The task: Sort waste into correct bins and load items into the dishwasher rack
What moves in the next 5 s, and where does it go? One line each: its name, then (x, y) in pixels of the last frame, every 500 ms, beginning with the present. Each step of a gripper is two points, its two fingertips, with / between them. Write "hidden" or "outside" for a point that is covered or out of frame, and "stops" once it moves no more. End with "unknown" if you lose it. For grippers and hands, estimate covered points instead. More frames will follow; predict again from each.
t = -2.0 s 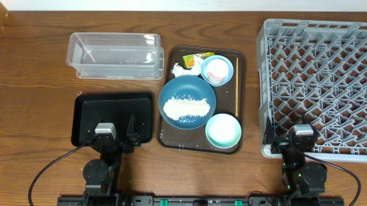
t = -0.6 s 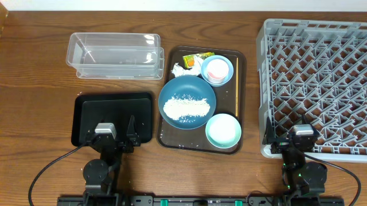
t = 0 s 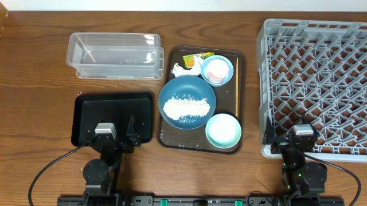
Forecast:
robot's left gripper: (105, 118)/(133, 118) (110, 116)/(138, 118) (124, 110)/(152, 124) (126, 93)/(152, 102) (158, 84)/(178, 92) (177, 82)/(202, 93) (185, 85)/(212, 93) (196, 74)/(225, 81) (204, 89)/(231, 96) (206, 100)/(228, 104) (206, 101)/(223, 103)

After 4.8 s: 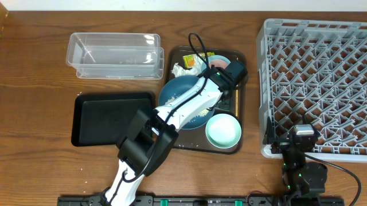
dark blue plate: (187, 102) (187, 102) (187, 102) (186, 102) (186, 103) (186, 102) (182, 99) (169, 94) (155, 89) (140, 93) (137, 99)
white rice: (186, 108) (186, 108) (186, 108) (185, 108) (184, 108) (184, 107) (181, 106) (166, 104) (151, 101) (135, 105) (132, 109)
robot's left gripper: (206, 101)/(224, 103) (206, 103)/(221, 104) (210, 105)/(220, 106) (213, 105)/(218, 106) (216, 106)/(217, 106) (216, 105)/(217, 105) (216, 98)/(217, 98) (212, 89)/(212, 89) (180, 71)/(181, 71) (159, 72)/(160, 72) (156, 74)/(157, 74)

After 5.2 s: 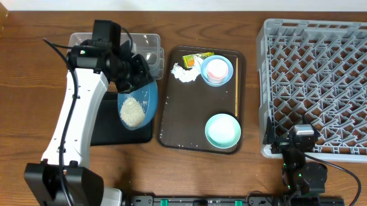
dark blue plate: (138, 101) (137, 100) (130, 100) (125, 101) (120, 103) (113, 105) (111, 107) (122, 105) (152, 97) (179, 98) (185, 104)
white rice: (132, 112) (129, 112) (119, 116) (118, 119) stops
robot's left gripper: (151, 79)/(152, 79) (143, 79)/(144, 79) (130, 82)/(131, 81) (118, 84)/(118, 84) (111, 85)/(110, 84) (100, 86)/(100, 86) (104, 93)/(104, 93) (116, 97)/(116, 96) (175, 94)/(176, 94) (207, 97)/(208, 97) (212, 105)/(213, 105)

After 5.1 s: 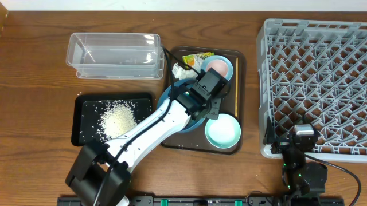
crumpled white napkin: (193, 69) hidden hidden (193, 69) (193, 69) (193, 69) (193, 69) (193, 69) (193, 69) (189, 64) (171, 56)
robot's left gripper: (211, 107)/(212, 107) (210, 109)/(217, 110) (192, 79)/(210, 79) (178, 48)/(200, 52) (184, 52)/(203, 57) (183, 61)/(202, 66) (178, 62)/(196, 67) (179, 70)/(196, 75) (187, 72)/(190, 73) (188, 64)/(189, 64) (176, 46)/(177, 46)

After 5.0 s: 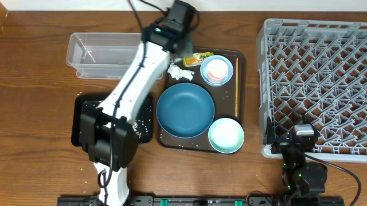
crumpled white napkin: (171, 56) (122, 57) hidden (115, 62) stops
small crumpled white napkin: (180, 72) (180, 72) (180, 72) (180, 72) (180, 72) (180, 72) (180, 72) hidden hidden (133, 58) (133, 58)
robot's left gripper: (176, 46)/(177, 46) (117, 44)/(129, 33) (154, 50)/(169, 45) (172, 62)/(188, 58) (173, 65)/(188, 61) (170, 69)/(184, 67) (178, 72)/(181, 72) (180, 59)/(180, 59) (137, 39)/(140, 37) (137, 45)/(154, 37) (179, 54)/(198, 53)

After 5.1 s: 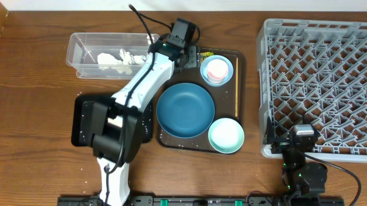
yellow-green snack wrapper: (197, 58) (197, 58) (198, 58) (198, 58) (160, 51) (112, 43) (105, 55) stops
robot's left gripper: (178, 57)/(197, 57) (180, 61)/(198, 60) (185, 61)/(193, 61) (188, 63)/(188, 63) (160, 32)/(160, 32) (99, 49)/(100, 48) (90, 62)/(106, 48) (21, 75)/(34, 46) (11, 95)/(22, 64) stops
robot's right gripper: (269, 118)/(302, 116) (269, 118)/(302, 116) (269, 118)/(302, 116) (269, 118)/(302, 116) (269, 118)/(302, 116) (269, 118)/(302, 116) (269, 118)/(302, 116) (269, 118)/(302, 116) (271, 115)/(305, 114) (287, 112)/(327, 110) (305, 127)/(344, 114)

